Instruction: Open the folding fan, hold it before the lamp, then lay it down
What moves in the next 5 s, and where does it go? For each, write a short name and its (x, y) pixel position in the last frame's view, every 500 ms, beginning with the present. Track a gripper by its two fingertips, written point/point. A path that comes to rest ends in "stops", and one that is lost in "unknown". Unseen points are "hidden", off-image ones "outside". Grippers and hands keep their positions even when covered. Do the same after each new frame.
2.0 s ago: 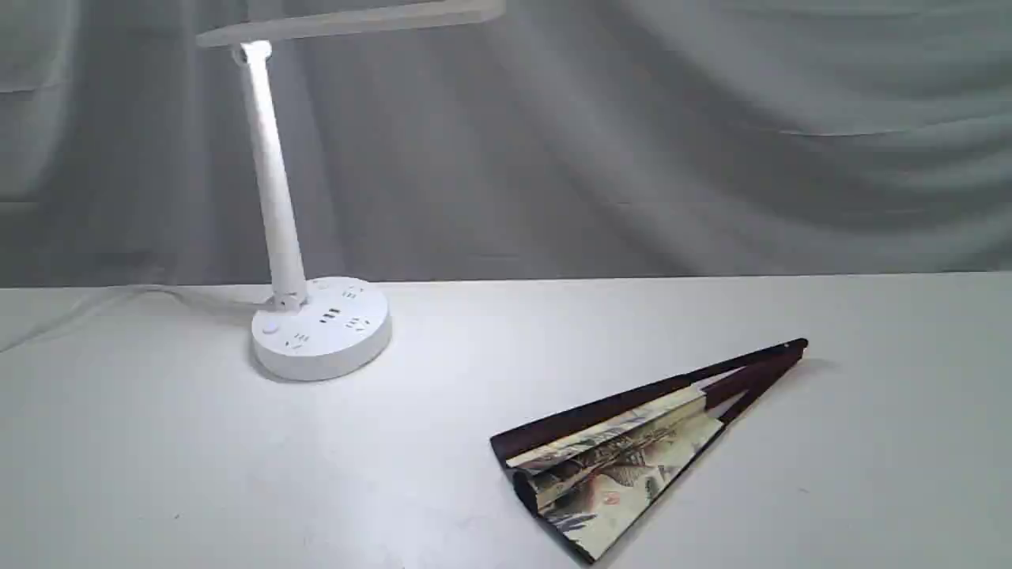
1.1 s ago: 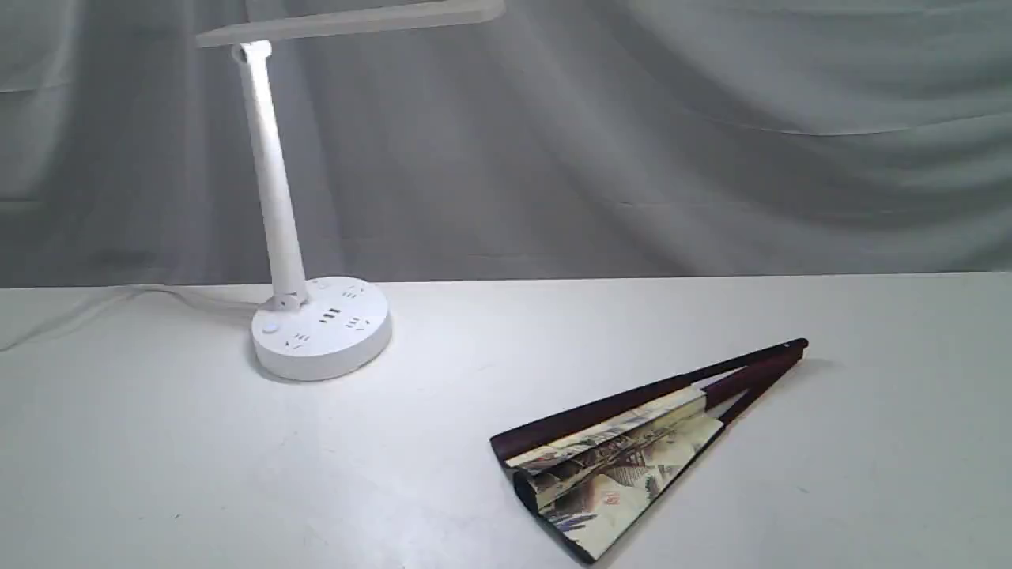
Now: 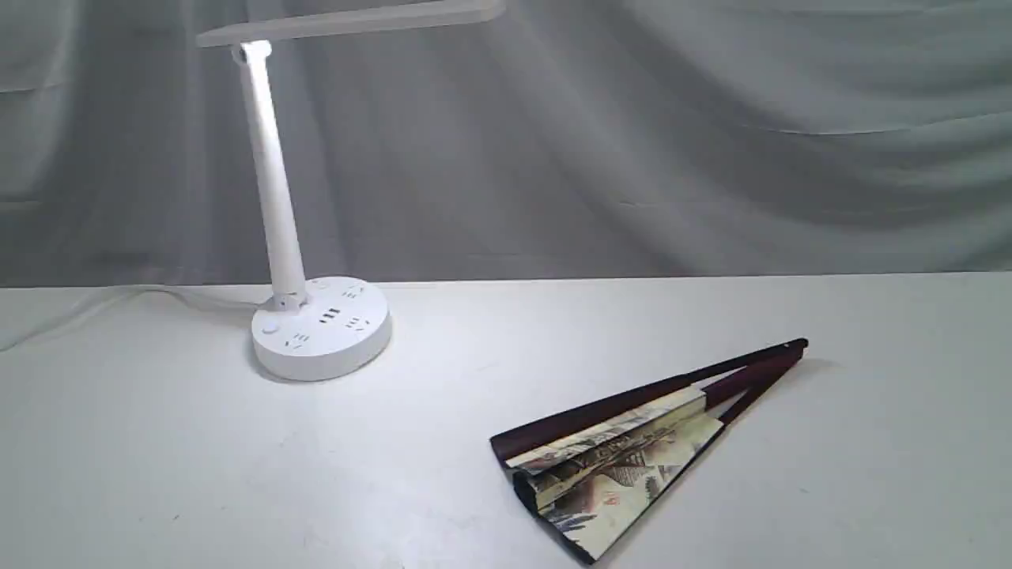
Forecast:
robot's left gripper: outside outside outside outside/(9, 480) (172, 497)/(204, 500) (332, 422)/(360, 427) (406, 413)/(450, 418) (474, 429)/(519, 436) (535, 420)/(592, 447) (534, 449)/(589, 474) (542, 468)/(589, 507)
robot's right gripper: outside outside outside (1005, 378)/outside (976, 447)/outside (956, 475)/outside stops

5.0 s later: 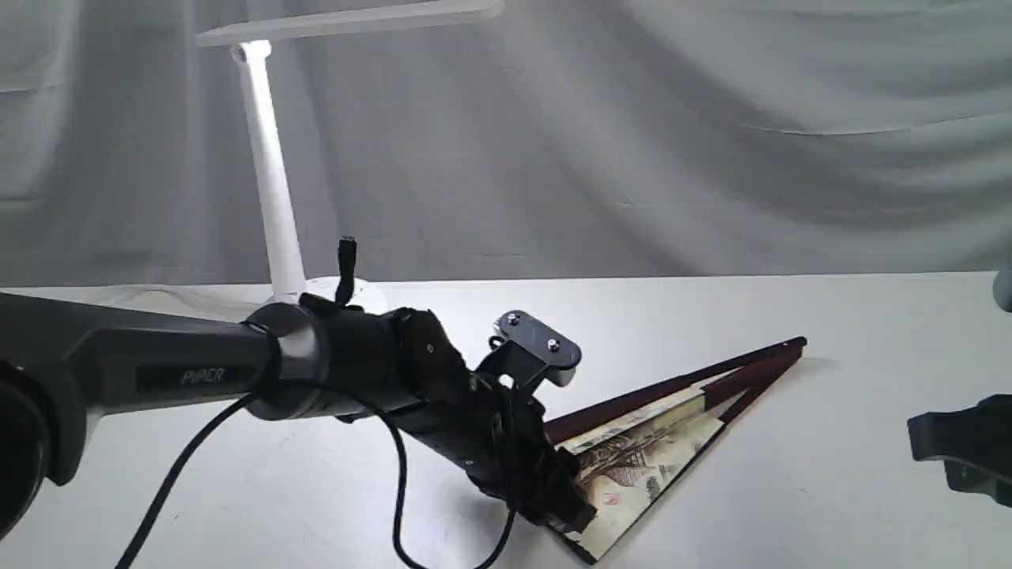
painted folding fan: (636, 444) (647, 455) (640, 479) (634, 491) (628, 503) (625, 505) (632, 494) stops
robot's left gripper: (542, 468)/(589, 507) (547, 474)/(561, 507) (512, 463)/(511, 480) (531, 402)/(529, 416) (528, 427)/(526, 442) (526, 447)/(520, 461) (536, 415)/(520, 461) (534, 354)/(539, 429) (490, 368)/(530, 427) (415, 447)/(478, 482) (364, 467)/(438, 498)
robot's right gripper: (955, 475)/(1010, 481) (955, 475)/(1010, 481) (955, 475)/(1010, 481) (946, 478)/(1002, 481) (930, 485)/(983, 485) (928, 486)/(982, 487) (929, 490)/(982, 490) (930, 513)/(983, 514) (928, 520)/(982, 522) (878, 490)/(927, 495) (788, 465)/(829, 476)

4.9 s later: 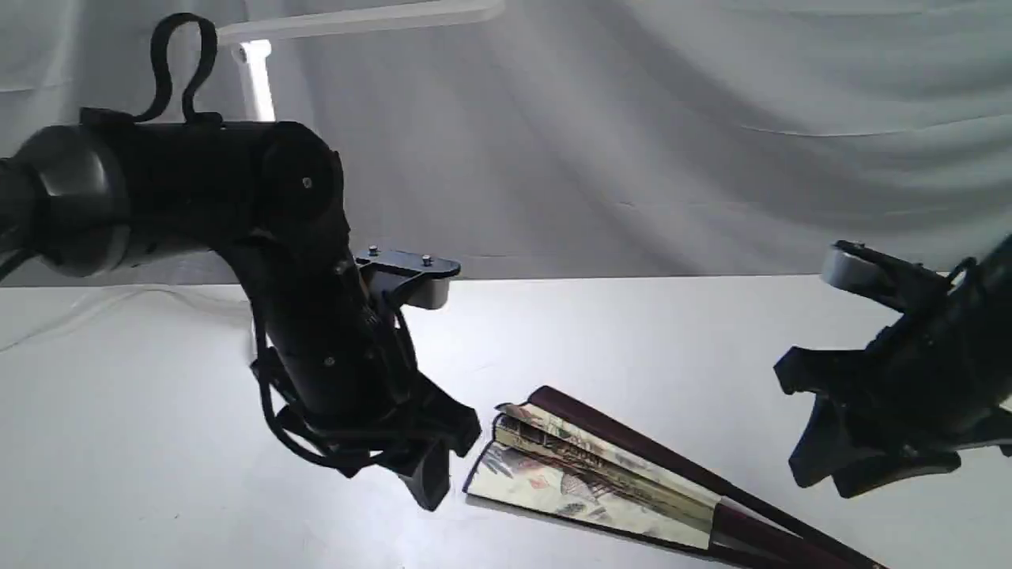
painted folding fan: (629, 490) (629, 490) (629, 490) (624, 490) (619, 490) (608, 491) (597, 471) (590, 429) (585, 398) (581, 368) (579, 351)
robot's left gripper: (377, 468)/(449, 497) (331, 488)/(406, 522) (284, 496)/(361, 521) (282, 498)/(360, 519) (281, 501)/(359, 521) (281, 502)/(359, 522) (281, 502)/(359, 522) (298, 475)/(372, 498) (326, 466)/(345, 473) (349, 345)/(364, 351) (328, 387)/(343, 392)
robot's right gripper: (802, 482)/(845, 493) (749, 419)/(782, 436) (720, 450)/(746, 468) (705, 465)/(729, 483) (672, 460)/(696, 476) (686, 507)/(711, 519) (670, 507)/(679, 512) (629, 443)/(633, 447) (614, 401)/(617, 406) (614, 385)/(616, 391) (614, 352)/(617, 358)

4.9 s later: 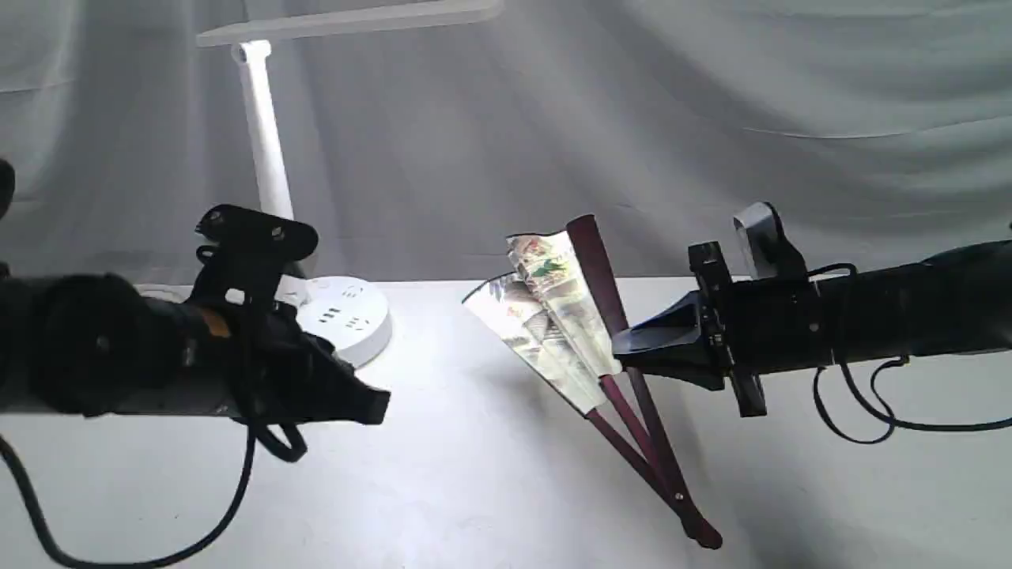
painted folding fan: (579, 351) (579, 351) (579, 352) (560, 359) (544, 365) (541, 367) (528, 362) (526, 363) (539, 371) (549, 378) (548, 369)
robot's left gripper: (339, 376)/(354, 381) (303, 386)/(317, 389) (361, 426)/(387, 422) (424, 414)/(447, 375) (471, 401)/(473, 352) (489, 395)/(485, 346) (525, 398)/(519, 354) (522, 376)/(521, 370) (527, 375)/(527, 371) (549, 372)/(549, 370) (551, 374)/(550, 372)
robot's right gripper: (614, 352)/(617, 358) (614, 352)/(617, 358) (614, 354)/(617, 359) (604, 357)/(607, 363) (579, 367)/(582, 373) (577, 368)/(580, 374) (561, 360)/(564, 366) (561, 359)/(564, 365) (561, 360)/(565, 367) (558, 355)/(568, 379) (562, 365)/(564, 371)

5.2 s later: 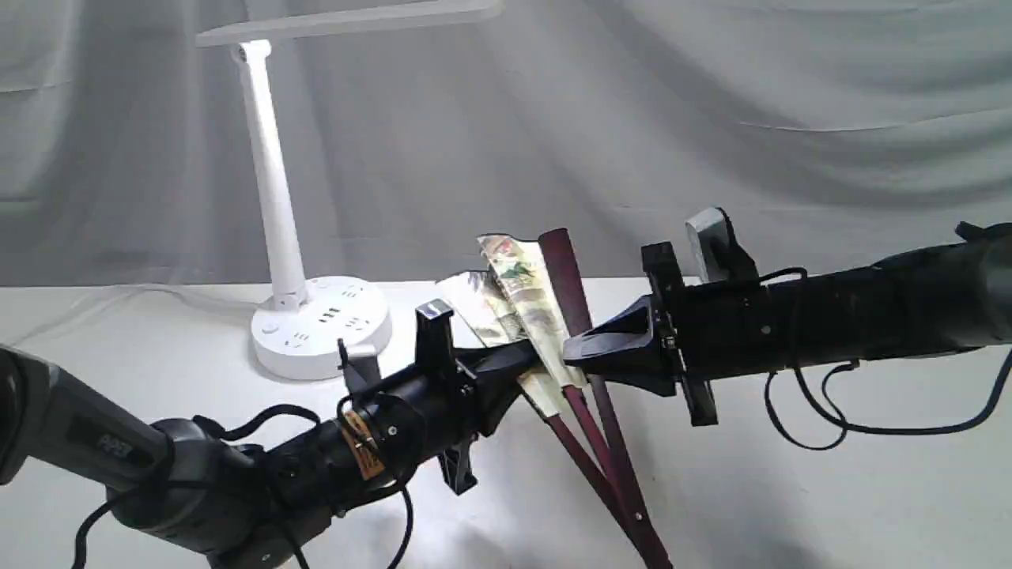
painted folding fan: (547, 365) (571, 335) (615, 303) (659, 301) (701, 303) (721, 291) (726, 284) (718, 282) (674, 281) (609, 281) (527, 303)
robot's left gripper: (549, 362)/(549, 360) (551, 335)/(551, 333) (563, 308)/(562, 306) (576, 303)/(576, 300) (577, 308)/(576, 305) (567, 295)/(566, 292) (570, 278)/(570, 275) (546, 293)/(546, 290) (527, 279)/(527, 276) (442, 312)/(442, 309) (328, 351)/(327, 348)
robot's right gripper: (560, 360)/(563, 366) (620, 329)/(622, 335) (704, 296)/(705, 302) (797, 291)/(797, 299) (873, 347)/(872, 356) (932, 326)/(931, 336) (969, 356)/(967, 367) (966, 366)/(965, 378) (946, 339)/(944, 351) (873, 331)/(872, 342) (766, 347)/(766, 358)

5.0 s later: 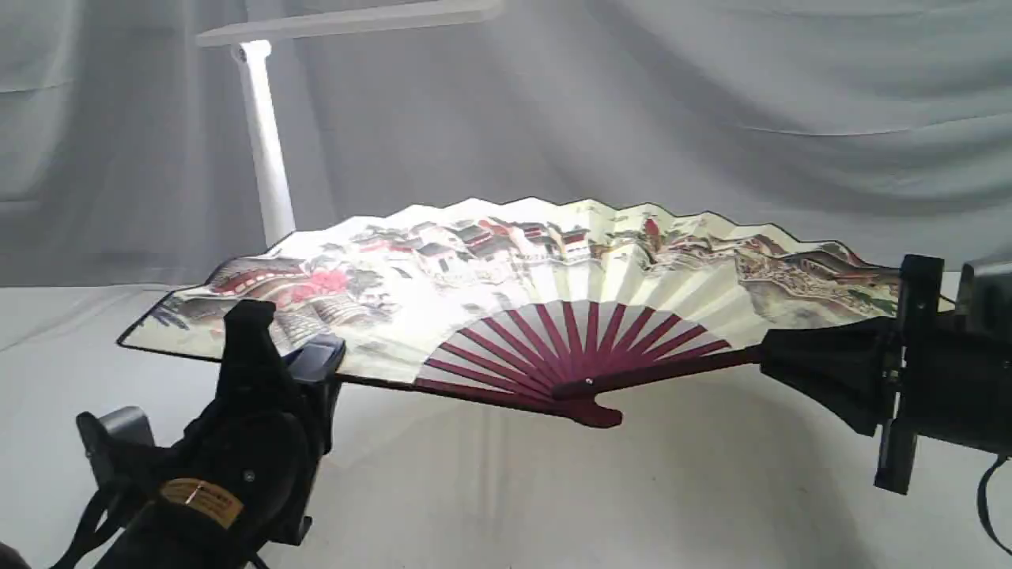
painted folding fan: (527, 303) (487, 288) (421, 218) (413, 186) (409, 156) (411, 133) (417, 130) (425, 133) (433, 136) stops
robot's left gripper: (328, 351)/(327, 348) (278, 356)/(277, 354) (198, 303)/(198, 301) (172, 244)/(171, 242) (157, 228)/(156, 225) (146, 206)/(144, 204) (145, 207)/(143, 204) (146, 210)/(145, 208) (160, 203)/(159, 201) stops
robot's right gripper: (766, 347)/(766, 358) (737, 310)/(739, 322) (657, 205)/(660, 217) (640, 155)/(643, 168) (642, 146)/(644, 158) (649, 111)/(651, 124) (649, 111)/(651, 124) (651, 111)/(653, 125) (660, 115)/(663, 128) stops

